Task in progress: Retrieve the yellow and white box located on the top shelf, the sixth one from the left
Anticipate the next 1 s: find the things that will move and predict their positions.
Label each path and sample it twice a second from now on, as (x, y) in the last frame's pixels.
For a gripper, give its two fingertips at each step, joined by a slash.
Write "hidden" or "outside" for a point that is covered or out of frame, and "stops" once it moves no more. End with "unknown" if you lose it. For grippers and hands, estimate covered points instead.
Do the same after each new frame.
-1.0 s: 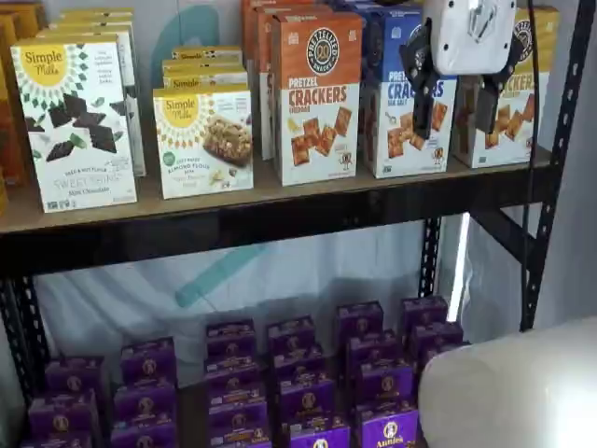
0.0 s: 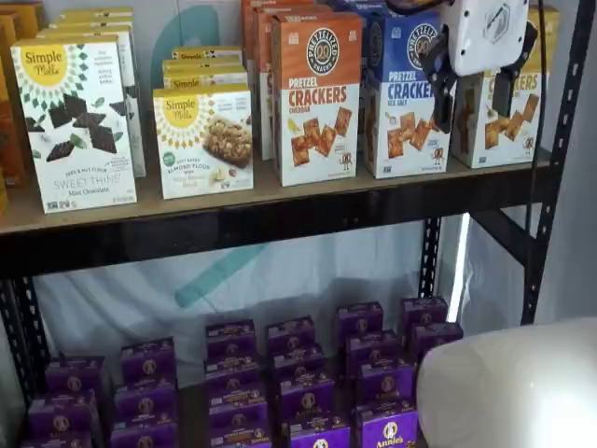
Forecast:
white robot gripper with black fingers: (444, 132)/(502, 116) (454, 97)/(512, 87) (469, 76)/(524, 67)

